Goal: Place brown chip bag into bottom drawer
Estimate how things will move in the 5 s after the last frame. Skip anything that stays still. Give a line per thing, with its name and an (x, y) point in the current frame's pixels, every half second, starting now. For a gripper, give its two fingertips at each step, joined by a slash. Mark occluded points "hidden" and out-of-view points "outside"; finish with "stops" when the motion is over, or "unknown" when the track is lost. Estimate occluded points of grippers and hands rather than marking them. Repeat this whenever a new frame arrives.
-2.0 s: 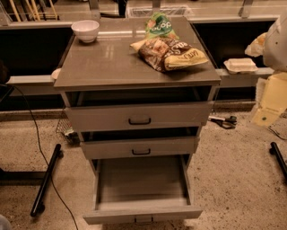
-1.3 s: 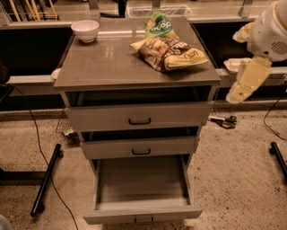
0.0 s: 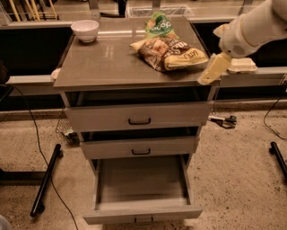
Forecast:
brown chip bag: (168, 54) (168, 54) (168, 54) (168, 54) (168, 54) (165, 53) (163, 51) (173, 55) (176, 55) (176, 56) (171, 63)
robot gripper: (202, 82)/(215, 32) (190, 77)/(207, 31) (182, 75)/(201, 31) (176, 75)/(195, 32) (171, 70)/(186, 40) (167, 60)/(174, 49) (166, 52)/(169, 49) (178, 49)/(180, 46) (181, 47)/(184, 43) (181, 44)/(184, 40) (182, 40)/(184, 33)

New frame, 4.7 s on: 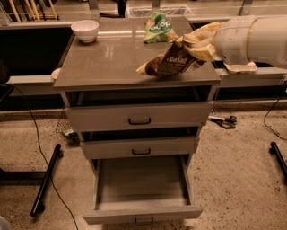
brown chip bag: (177, 58) (172, 74) (174, 107) (173, 111) (167, 135) (164, 146) (165, 146) (158, 149) (143, 155) (134, 163) (129, 172)
robot gripper: (182, 42)/(184, 37) (181, 49)/(183, 42) (180, 75)/(179, 67) (177, 85)/(175, 78) (168, 115)/(165, 110) (163, 129)/(163, 125) (164, 129)/(163, 125) (157, 133)/(157, 129) (143, 141)/(143, 137) (134, 150)/(135, 147) (129, 161)/(130, 158)

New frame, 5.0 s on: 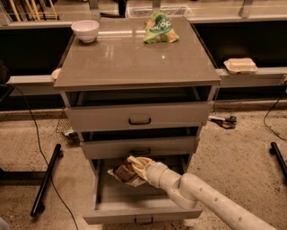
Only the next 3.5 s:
brown chip bag: (129, 172) (129, 173) (132, 175) (134, 175) (134, 177) (133, 177) (131, 179) (130, 187)
robot gripper: (129, 161)/(130, 158) (129, 162)/(131, 159) (130, 164)/(132, 161) (134, 165)/(136, 162) (136, 166)/(138, 164) (136, 168)/(142, 164) (130, 170)/(148, 164) (120, 185)/(157, 161)

